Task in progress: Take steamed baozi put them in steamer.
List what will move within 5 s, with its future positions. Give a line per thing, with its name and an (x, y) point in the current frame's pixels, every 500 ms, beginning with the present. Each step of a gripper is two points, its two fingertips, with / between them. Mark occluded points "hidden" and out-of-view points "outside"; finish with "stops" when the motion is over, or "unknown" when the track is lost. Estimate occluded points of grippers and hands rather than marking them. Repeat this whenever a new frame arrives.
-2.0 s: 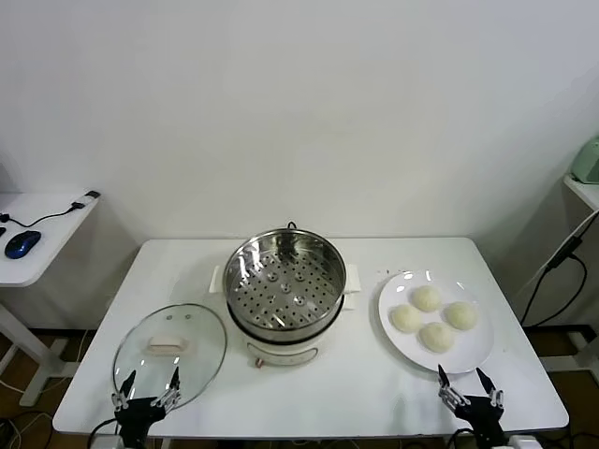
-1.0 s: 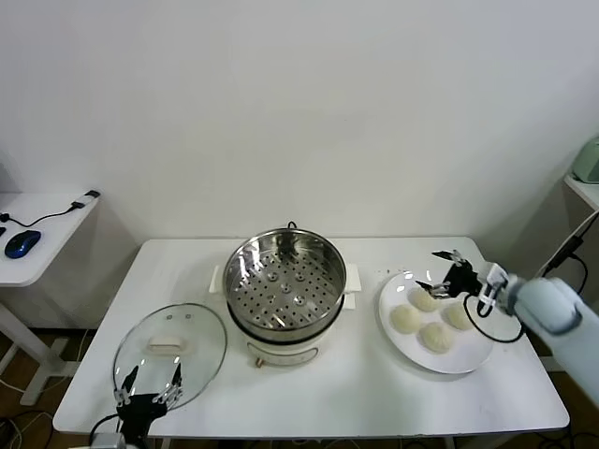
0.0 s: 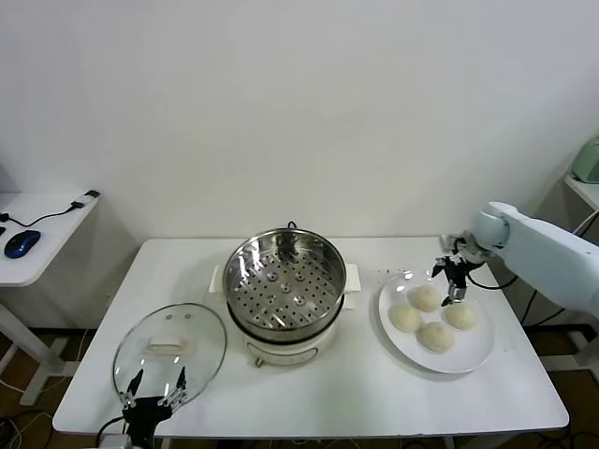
white baozi: (426, 298) (426, 298) (424, 292) (366, 242) (320, 242) (300, 256) (294, 259) (288, 262) stops
robot's right gripper: (433, 280)/(440, 309) (427, 287)/(432, 313) (424, 276)/(430, 299) (355, 212)/(372, 236) (296, 249)/(325, 260) (278, 258)/(305, 265) (272, 259)/(304, 267) (301, 228)/(333, 245) (397, 253)/(413, 285) (411, 291)/(419, 322) (407, 304)/(412, 334)

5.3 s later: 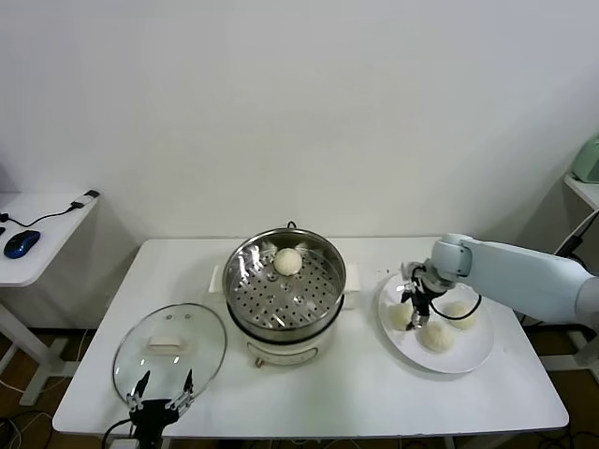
white baozi: (404, 316) (361, 282) (317, 247) (272, 270) (255, 282) stops
white baozi: (437, 337) (437, 337) (437, 337) (437, 337) (437, 337) (437, 337) (437, 337) (437, 336) (436, 336) (435, 328) (406, 286)
robot's left gripper: (148, 373)/(189, 371) (150, 371)/(191, 369) (155, 362)/(196, 361) (158, 363)/(199, 363) (158, 363)/(199, 362) (161, 363)/(201, 363) (157, 362)/(198, 361) stops
robot's right gripper: (405, 304)/(409, 330) (399, 266)/(404, 293) (316, 227)/(321, 257) (267, 263)/(270, 292) (254, 269)/(256, 300) (278, 255)/(286, 287) (397, 254)/(410, 286) (442, 300)/(453, 333) (440, 319)/(448, 352) (437, 324)/(443, 350) (413, 256)/(424, 281)

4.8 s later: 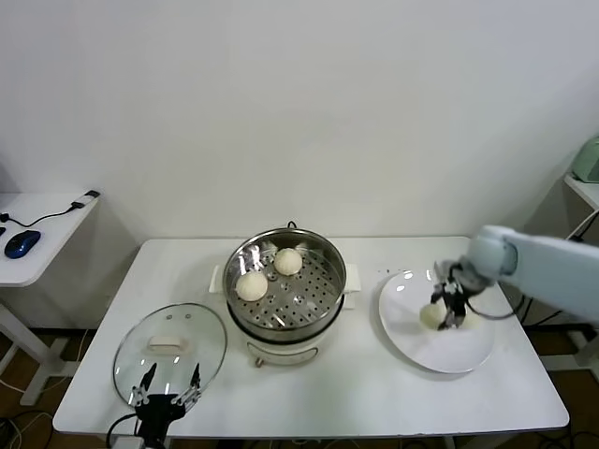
white baozi: (434, 316) (364, 241) (305, 287) (283, 312) stops
white baozi: (461, 315) (461, 315) (461, 315) (461, 315) (461, 315) (461, 315) (461, 315) (461, 315) (461, 315) (457, 303) (425, 293)
robot's right gripper: (432, 298)/(440, 323) (347, 235)/(367, 259) (289, 288)/(319, 297) (269, 311)/(298, 317) (266, 300)/(304, 306) (332, 234)/(367, 251) (442, 251)/(463, 280) (463, 291)/(475, 322) (460, 299)/(468, 329) (460, 301)/(467, 324) (419, 238)/(427, 262)

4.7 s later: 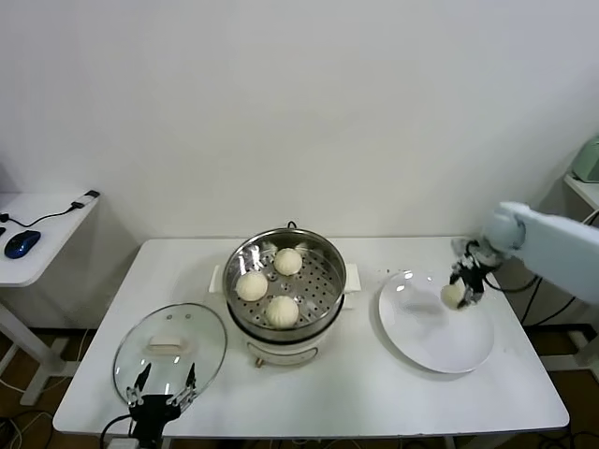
white baozi: (455, 296) (406, 291) (357, 286) (315, 283) stops
robot's left gripper: (149, 366)/(192, 365) (152, 360)/(195, 359) (150, 359)/(192, 358) (152, 358)/(194, 357) (151, 357)/(193, 356) (147, 350)/(190, 348) (133, 331)/(178, 330) (115, 325)/(163, 327) (100, 335)/(146, 343) (135, 347)/(159, 364) (146, 335)/(161, 352)
robot's right gripper: (452, 284)/(459, 307) (383, 223)/(390, 248) (323, 248)/(328, 273) (316, 273)/(320, 297) (310, 262)/(317, 294) (294, 171)/(284, 202) (387, 144)/(359, 164) (457, 222)/(424, 230) (469, 304)/(435, 307) (469, 326)/(435, 327) (474, 334)/(438, 334)

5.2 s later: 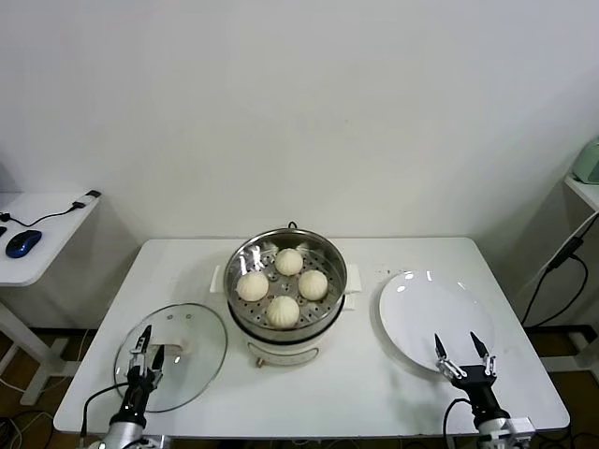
glass lid with white handle: (170, 357) (170, 357) (166, 357) (131, 331) (127, 285) (202, 272) (271, 272) (292, 279) (289, 282) stops
robot's left gripper: (149, 329)/(163, 347) (153, 330)/(161, 343) (154, 333)/(155, 335) (125, 314)/(126, 316) (97, 263)/(99, 265) (177, 243)/(179, 245) (248, 241)/(249, 243) (282, 246)/(283, 248) (276, 250)/(277, 253) (271, 253)/(271, 255) (274, 248)/(279, 264)

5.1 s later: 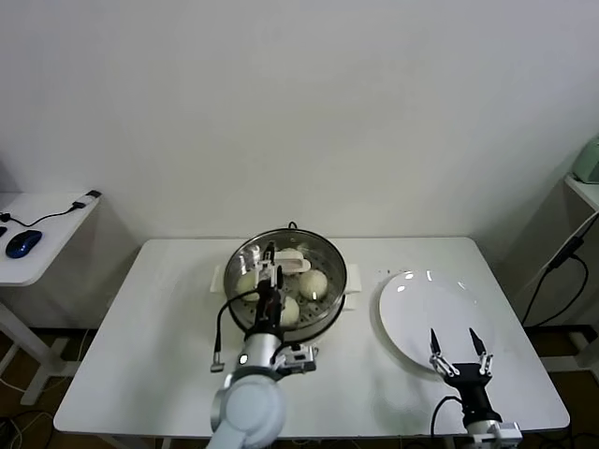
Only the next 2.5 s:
robot's left gripper: (272, 247)/(279, 266) (213, 249)/(244, 272) (144, 289)/(186, 296) (145, 326)/(184, 327) (144, 334)/(183, 335) (146, 334)/(185, 335)
robot's right gripper: (474, 333)/(435, 332) (469, 332)/(430, 332) (462, 334)/(424, 334) (458, 337)/(421, 337) stops

